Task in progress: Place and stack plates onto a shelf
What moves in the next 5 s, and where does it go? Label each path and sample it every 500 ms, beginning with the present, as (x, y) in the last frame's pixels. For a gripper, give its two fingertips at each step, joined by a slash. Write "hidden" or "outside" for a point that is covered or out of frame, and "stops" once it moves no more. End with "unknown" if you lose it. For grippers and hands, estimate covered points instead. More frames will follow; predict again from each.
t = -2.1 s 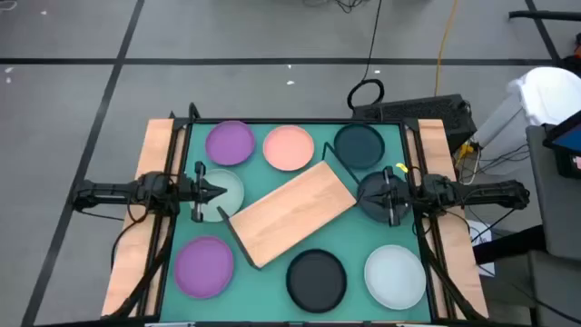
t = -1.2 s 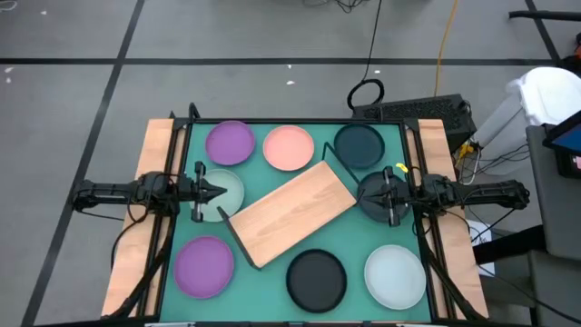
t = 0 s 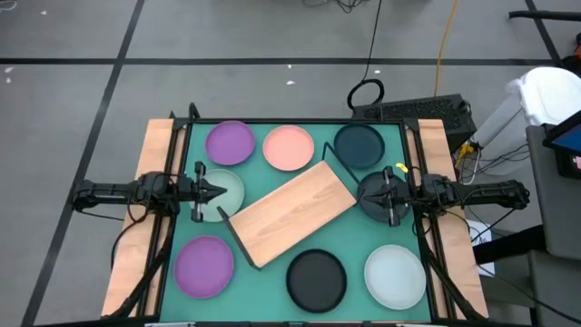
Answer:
robot's right gripper: (361, 200)/(361, 200) (361, 200)/(361, 200) (361, 200)/(361, 200) (361, 200)/(361, 200) (361, 200)/(361, 200) (362, 199)/(362, 199) (368, 192)/(368, 192) (363, 183)/(363, 183) (357, 181)/(357, 181) (358, 178)/(358, 178) (353, 177)/(353, 177)

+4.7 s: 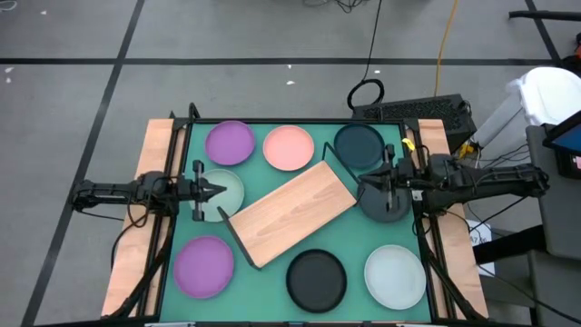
robot's left gripper: (226, 190)/(226, 190) (225, 188)/(225, 188) (225, 188)/(225, 188) (226, 189)/(226, 189) (218, 179)/(218, 179) (231, 172)/(231, 172) (242, 185)/(242, 185) (252, 194)/(252, 194) stops
robot's right gripper: (356, 178)/(356, 178) (351, 176)/(351, 176) (346, 175)/(346, 175) (346, 173)/(346, 173) (346, 177)/(346, 177) (346, 178)/(346, 178) (346, 183)/(346, 183) (351, 186)/(351, 186) (361, 195)/(361, 195) (378, 209)/(378, 209) (382, 217)/(383, 214)

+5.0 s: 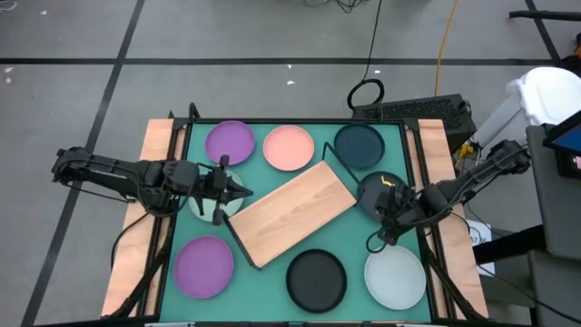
dark gray plate: (384, 197) (384, 197) (384, 197) (384, 197) (386, 196) (391, 187) (391, 172) (379, 154) (356, 152) (326, 159) (311, 169)
robot's right gripper: (382, 217)/(383, 214) (378, 224)/(382, 214) (381, 225)/(383, 213) (385, 224)/(386, 217) (386, 221)/(386, 221) (388, 212)/(388, 211) (390, 194)/(390, 194) (380, 181)/(380, 181) (347, 180)/(347, 180) (328, 187)/(328, 187) (321, 199)/(321, 199)

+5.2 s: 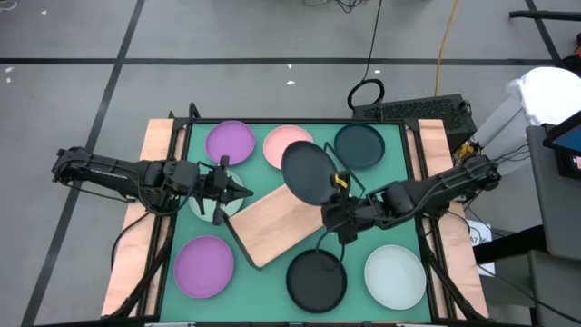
dark gray plate: (310, 174) (313, 180) (317, 187) (319, 191) (321, 193) (323, 194) (323, 194) (323, 192) stops
robot's right gripper: (322, 202)/(322, 202) (322, 211)/(322, 211) (330, 216)/(330, 216) (332, 217)/(332, 217) stops

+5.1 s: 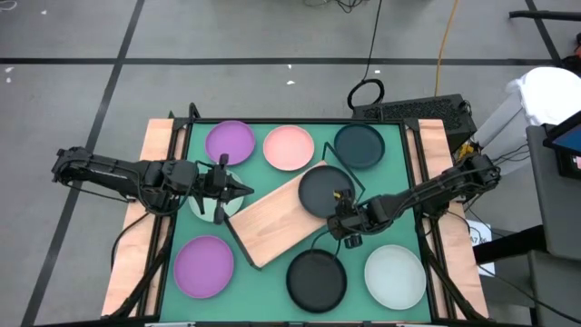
robot's left gripper: (254, 191)/(254, 191) (254, 191)/(254, 191) (254, 191)/(254, 191) (254, 191)/(254, 191) (254, 192)/(254, 192) (238, 208)/(238, 208) (225, 259)/(225, 259) (218, 285)/(218, 286) (225, 289)/(225, 298) (219, 300)/(220, 310) (219, 301)/(221, 309)
robot's right gripper: (335, 217)/(334, 214) (335, 216)/(334, 212) (336, 215)/(336, 214) (333, 216)/(333, 214) (323, 224)/(323, 214) (326, 236)/(325, 225) (334, 248)/(333, 236) stops

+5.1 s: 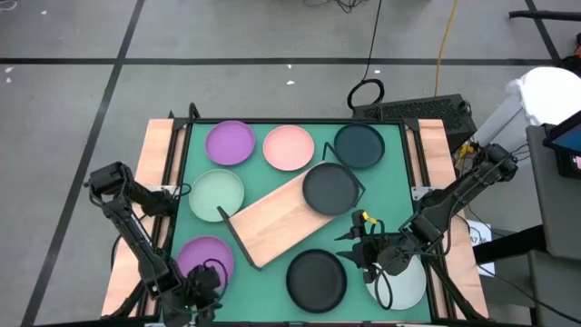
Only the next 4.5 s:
purple plate: (203, 267) (203, 267) (204, 267) (206, 268) (209, 275) (215, 294) (234, 301) (259, 292) (289, 257) (299, 222)
robot's left gripper: (219, 298)/(221, 307) (221, 293)/(222, 303) (219, 288)/(220, 297) (217, 292)/(217, 294) (212, 306)/(212, 306) (210, 325)/(210, 325) outside outside (272, 293)/(271, 294) (295, 249)/(295, 249)
robot's right gripper: (336, 252)/(334, 240) (336, 252)/(334, 240) (336, 252)/(334, 240) (336, 252)/(334, 240) (336, 252)/(334, 240) (336, 252)/(334, 240) (336, 252)/(334, 240) (339, 249)/(337, 237) (341, 244)/(340, 232) (355, 242)/(354, 230)

